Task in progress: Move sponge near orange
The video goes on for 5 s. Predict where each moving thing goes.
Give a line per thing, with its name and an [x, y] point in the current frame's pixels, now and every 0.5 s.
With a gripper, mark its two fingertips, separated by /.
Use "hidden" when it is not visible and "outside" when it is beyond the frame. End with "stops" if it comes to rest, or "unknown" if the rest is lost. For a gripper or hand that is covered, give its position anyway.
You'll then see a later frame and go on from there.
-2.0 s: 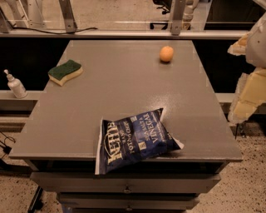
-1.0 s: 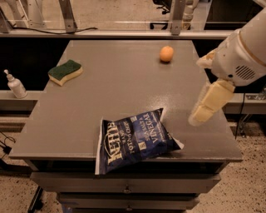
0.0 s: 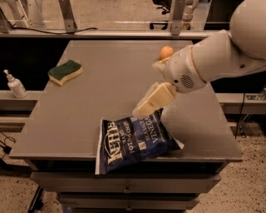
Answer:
robot gripper: [136, 114]/[153, 66] [133, 114]/[151, 65] [123, 111]/[140, 64] [110, 105]/[127, 61] [98, 99]/[117, 58] [91, 97]/[110, 58] [85, 94]/[104, 57] [78, 94]/[99, 59] [72, 94]/[94, 61] [65, 88]/[88, 56] [57, 84]/[81, 54]

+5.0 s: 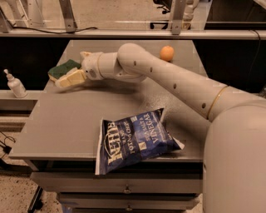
green and yellow sponge: [65, 72] [65, 72] [65, 72] [74, 72] [92, 74] [122, 77] [149, 76] [152, 76] [161, 73] [170, 70] [176, 68]
robot gripper: [57, 84]/[81, 54] [57, 83]/[76, 59] [58, 82]/[74, 60] [67, 82]/[83, 60] [87, 84]/[101, 61] [116, 88]/[130, 63] [144, 87]/[158, 62] [146, 86]/[161, 61] [155, 83]/[170, 58] [164, 80]/[179, 55] [171, 78]/[185, 54]

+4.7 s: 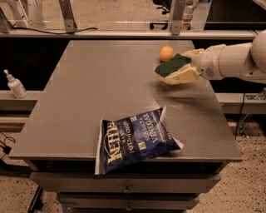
green and yellow sponge: [173, 69] [178, 67] [183, 66] [186, 65] [186, 64] [184, 63] stops
robot gripper: [167, 79]/[182, 55] [172, 77]/[186, 53] [177, 76]/[191, 52] [181, 74]/[193, 52] [181, 73]/[193, 51] [180, 72]/[191, 51] [180, 73]/[191, 52] [179, 73]/[191, 52] [179, 76]/[195, 50] [181, 78]/[202, 46] [188, 74]/[210, 40]

